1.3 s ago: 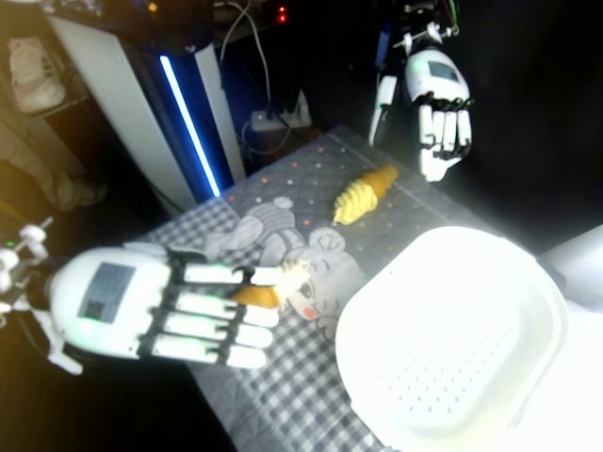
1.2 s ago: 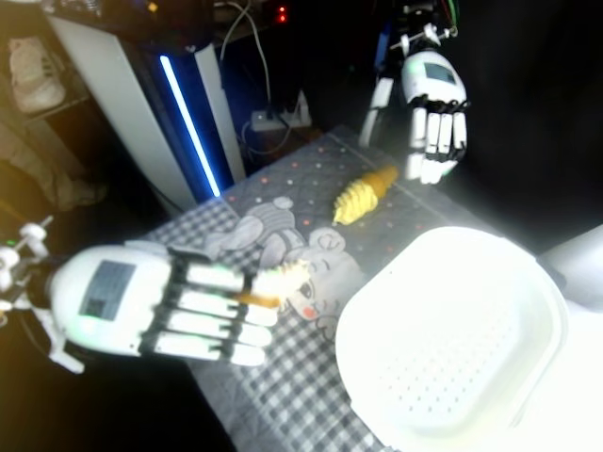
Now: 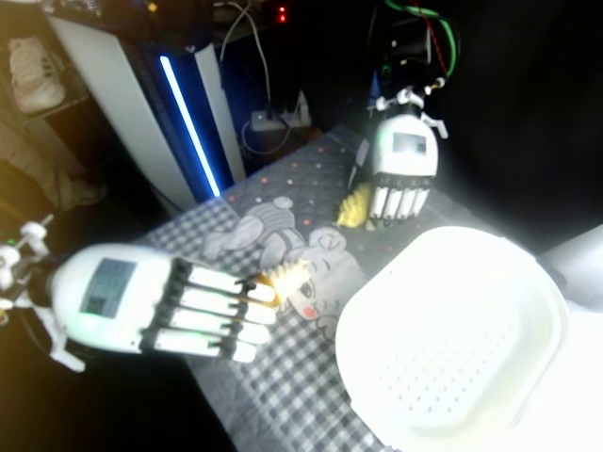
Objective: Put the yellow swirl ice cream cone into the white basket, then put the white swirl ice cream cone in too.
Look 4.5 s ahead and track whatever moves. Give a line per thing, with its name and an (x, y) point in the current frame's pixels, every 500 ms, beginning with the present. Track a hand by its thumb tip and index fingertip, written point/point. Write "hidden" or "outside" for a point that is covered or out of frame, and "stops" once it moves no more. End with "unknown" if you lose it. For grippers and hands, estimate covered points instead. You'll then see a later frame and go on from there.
yellow swirl ice cream cone: (367, 199) (413, 187) (443, 260) (439, 268) stops
white swirl ice cream cone: (274, 286) (274, 286) (274, 286) (274, 286) (274, 286) (283, 281) (294, 274) (305, 267) (346, 313) (394, 373)
left robot hand: (204, 266)/(273, 294) (205, 268)/(274, 297) (221, 268)/(284, 291) (224, 250)/(296, 264) (245, 250)/(311, 258) (265, 251)/(322, 261) (282, 253)/(332, 264) (300, 254)/(343, 267) (326, 253)/(398, 278) (354, 251)/(465, 291)
right robot hand: (351, 187)/(371, 227) (388, 177)/(430, 217) (412, 248)/(458, 291) (407, 234)/(472, 283) (390, 184)/(457, 219) (384, 172)/(450, 203) (381, 169)/(447, 201) (378, 167)/(444, 199) (379, 164)/(442, 192) (379, 161)/(441, 183)

